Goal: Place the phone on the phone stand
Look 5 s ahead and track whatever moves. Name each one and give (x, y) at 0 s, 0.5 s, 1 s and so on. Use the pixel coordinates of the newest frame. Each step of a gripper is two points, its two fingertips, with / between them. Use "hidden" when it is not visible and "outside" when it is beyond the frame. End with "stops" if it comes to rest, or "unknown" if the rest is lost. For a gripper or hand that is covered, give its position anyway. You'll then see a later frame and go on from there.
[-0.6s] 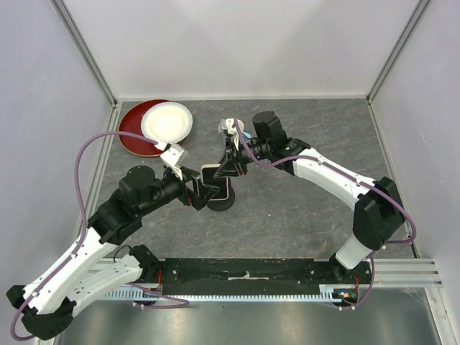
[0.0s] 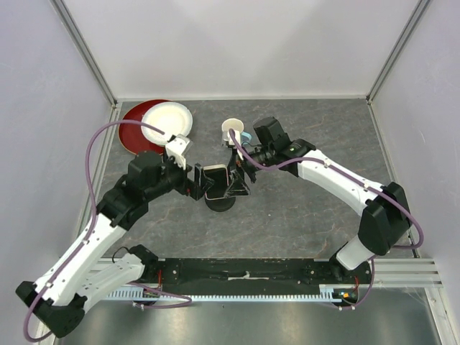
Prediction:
black phone with pale case: (216, 182) (216, 182) (214, 181) (204, 176) (171, 165) (136, 157) (123, 140) (120, 134) (120, 138) (115, 144) (115, 144)
black round-base phone stand: (219, 195) (219, 195) (217, 194) (207, 190) (165, 186) (134, 182) (126, 166) (121, 161) (119, 162) stops
robot's left gripper: (193, 169)/(213, 181) (204, 166)/(217, 178) (214, 169)/(217, 173) (198, 169)/(199, 170) (167, 155)/(169, 156) (130, 147)/(131, 147) (115, 131)/(116, 131) (113, 124)/(114, 124) (113, 128)/(115, 128) (100, 125)/(112, 125) (87, 125)/(114, 121)
robot's right gripper: (225, 194)/(226, 174) (235, 203)/(236, 182) (237, 204)/(239, 182) (238, 205)/(242, 183) (242, 207)/(246, 186) (246, 212)/(250, 191) (246, 215)/(250, 196) (245, 219)/(249, 200) (244, 224)/(247, 205) stops

